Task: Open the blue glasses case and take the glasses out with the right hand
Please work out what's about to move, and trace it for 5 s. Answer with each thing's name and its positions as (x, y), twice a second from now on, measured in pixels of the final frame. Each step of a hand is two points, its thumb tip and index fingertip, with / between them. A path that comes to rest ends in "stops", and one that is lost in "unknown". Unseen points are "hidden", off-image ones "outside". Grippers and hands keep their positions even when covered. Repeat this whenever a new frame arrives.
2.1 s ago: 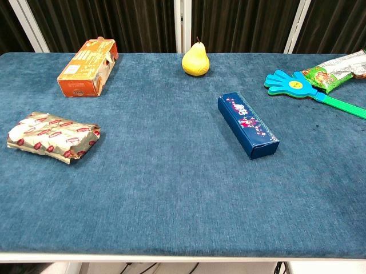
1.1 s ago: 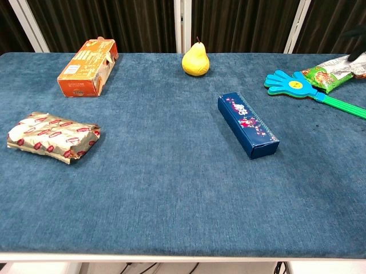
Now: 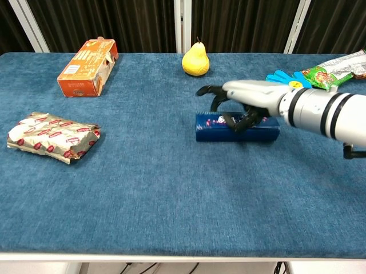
blue glasses case: (237, 127) (235, 128) (235, 128) (235, 128) (235, 127) (237, 126) (234, 121) (233, 120) (233, 120) (246, 124) (241, 142)
wire-rimmed glasses: hidden hidden hidden hidden hidden hidden (241, 128) (241, 128) (241, 128) hidden (227, 138)
right robot hand: (225, 115)/(213, 111) (236, 130)/(220, 108) (241, 128)/(225, 110) (246, 129)/(231, 112) (245, 125)/(229, 112) (244, 113)/(225, 109) (227, 104)/(211, 84) (250, 136)/(221, 93) (278, 130)/(260, 114) (294, 148)/(274, 132) (246, 169)/(226, 153)

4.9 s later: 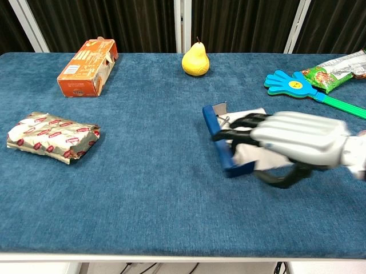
blue glasses case: (245, 140) (225, 147) (225, 147) (234, 141) (247, 133) (247, 133) (247, 133) (247, 133) (247, 133) (245, 130) (233, 115)
wire-rimmed glasses: (232, 139) (209, 134) (209, 134) (219, 128) (233, 120) (233, 120) (233, 120) (233, 120) (233, 120) (231, 116) (225, 98)
right robot hand: (254, 172)/(233, 155) (211, 155)/(197, 146) (195, 164)/(173, 149) (203, 157)/(183, 145) (220, 119)/(204, 107) (232, 101)/(216, 92) (233, 109)/(216, 102) (234, 111)/(219, 106) (233, 111)/(221, 108) (230, 107)/(220, 104) (223, 87)/(214, 82)

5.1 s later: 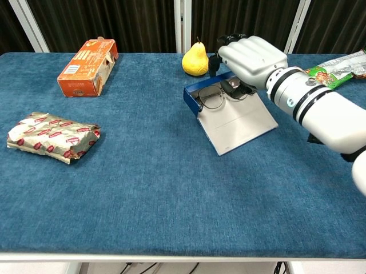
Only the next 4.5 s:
wire-rimmed glasses: (223, 94) (238, 121) (248, 136) (248, 136) (248, 136) (249, 136) (241, 137) (217, 146) (183, 172) (182, 172)
right robot hand: (222, 83)/(213, 77) (220, 84)/(211, 78) (230, 98)/(218, 89) (249, 120)/(231, 105) (253, 134)/(237, 123) (250, 133)/(244, 129) (243, 132)/(240, 131) (221, 141)/(213, 139) (206, 153)/(183, 138) (277, 107)/(247, 63)

